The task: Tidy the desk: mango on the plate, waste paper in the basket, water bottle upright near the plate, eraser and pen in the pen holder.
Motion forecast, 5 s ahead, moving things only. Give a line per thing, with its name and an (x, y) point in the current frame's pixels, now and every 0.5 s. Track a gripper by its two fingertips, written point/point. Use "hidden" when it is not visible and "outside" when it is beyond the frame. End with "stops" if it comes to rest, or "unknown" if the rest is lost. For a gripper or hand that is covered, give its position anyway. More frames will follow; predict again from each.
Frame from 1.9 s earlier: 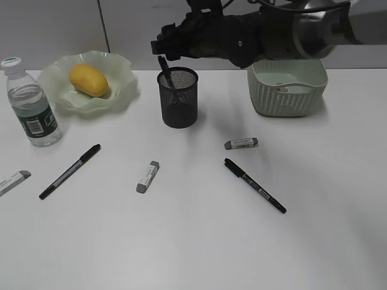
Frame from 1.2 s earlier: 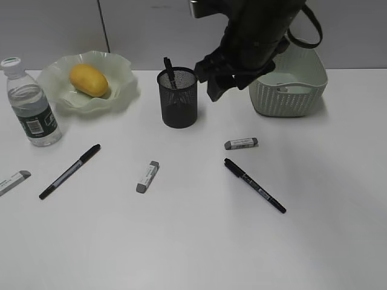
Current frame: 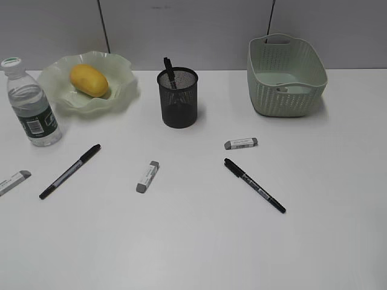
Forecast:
robot's left gripper: outside outside outside outside outside (21, 92)/(47, 102) (70, 126)/(89, 136) (80, 138)/(97, 148) (81, 140)/(96, 149) (82, 153)/(93, 159) (87, 157)/(92, 159)

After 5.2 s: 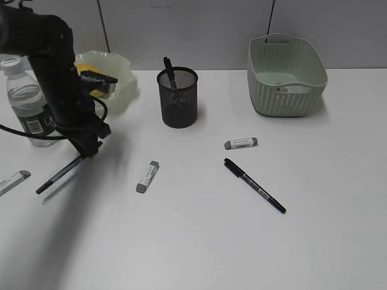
black marker pen: (67, 169) (122, 89) (168, 36) (180, 69) (173, 93) stops
robot's left gripper: (86, 152)/(91, 154) (128, 57)/(134, 58) (167, 2)/(173, 1) (182, 44)/(188, 44) (173, 31)/(193, 31) (153, 46)/(172, 52) (96, 73)/(117, 81) (1, 113)/(27, 118) outside outside outside

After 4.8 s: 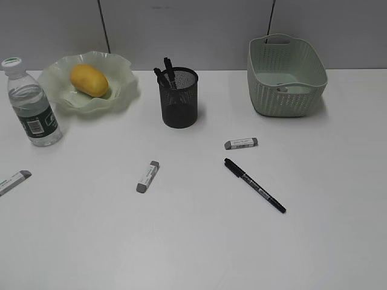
black marker pen: (255, 185) (255, 185) (255, 185) (255, 185) (255, 185) (255, 185) (255, 187) (244, 162) (221, 118) (190, 66) (174, 55)
robot's right gripper: outside outside (376, 154)/outside (283, 142)/(309, 128) (236, 148)/(258, 135) (228, 172)/(247, 162) (228, 181)/(243, 173) (232, 173)/(238, 169) (195, 55)/(202, 53) (172, 6)/(179, 4) (169, 45)/(177, 43)

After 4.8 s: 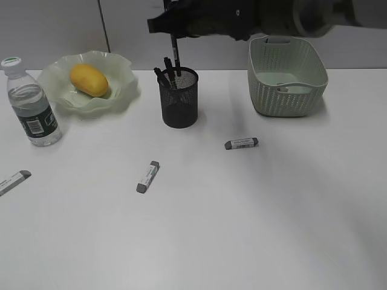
black marker pen: (174, 39) (174, 72) (174, 91) stops
robot's left gripper: outside outside outside outside outside outside outside outside outside outside outside/(5, 182)
robot's right gripper: (169, 22)/(176, 20) (163, 46)/(183, 41) (183, 57)/(207, 50) (233, 101)/(258, 90) (313, 137)/(342, 121) outside outside stops

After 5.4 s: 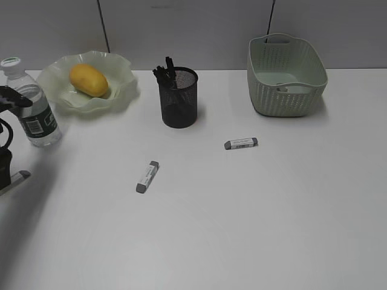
grey and white eraser: (12, 183) (12, 183) (12, 183) (12, 183) (12, 184) (13, 188) (67, 127) (135, 67) (178, 56) (182, 83) (184, 97)
robot's left gripper: outside/(1, 186) (0, 173)/(10, 183) (5, 175)/(15, 183) (8, 172)/(18, 180) (12, 179)/(19, 185) (13, 184)/(18, 188) (44, 150)/(50, 153) (136, 32)/(143, 32) (181, 54)/(188, 55) (174, 57)/(191, 60) (173, 29)/(191, 33)

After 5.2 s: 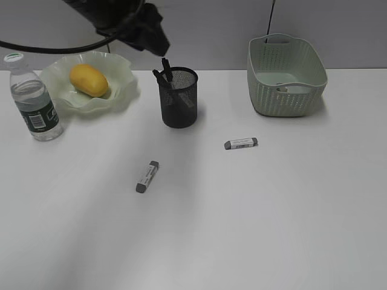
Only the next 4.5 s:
robot's left gripper: (146, 45)/(164, 50) (37, 72)/(59, 78) outside outside stops
robot's right gripper: outside outside outside outside outside outside (314, 169)/(343, 155) (254, 128)/(280, 122) (243, 125)/(267, 126) (229, 119)/(250, 128)

